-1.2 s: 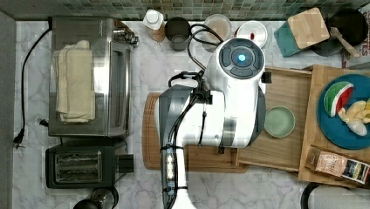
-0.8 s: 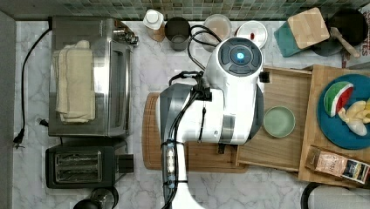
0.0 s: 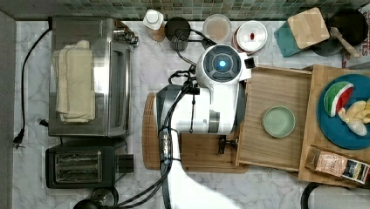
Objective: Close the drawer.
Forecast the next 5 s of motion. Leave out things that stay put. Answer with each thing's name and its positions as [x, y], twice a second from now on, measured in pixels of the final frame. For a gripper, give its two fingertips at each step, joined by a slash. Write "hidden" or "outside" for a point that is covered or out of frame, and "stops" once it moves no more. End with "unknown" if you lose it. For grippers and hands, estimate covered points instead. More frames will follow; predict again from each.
wooden drawer with black handle: [274, 117] [274, 117] [274, 117] [274, 117] [274, 117] [285, 119] [307, 121] [326, 123] [334, 124] stops
small green bowl: [279, 122] [279, 122] [279, 122] [279, 122] [279, 122] [288, 123] hidden hidden hidden hidden hidden
gripper: [211, 82]/[207, 79] [205, 87]/[200, 85] [201, 96]/[197, 94] [205, 98]/[201, 97] [215, 98]/[210, 97] [235, 103]/[230, 102] [256, 105]/[251, 105] [283, 111]/[278, 111] [287, 110]/[282, 110] stops

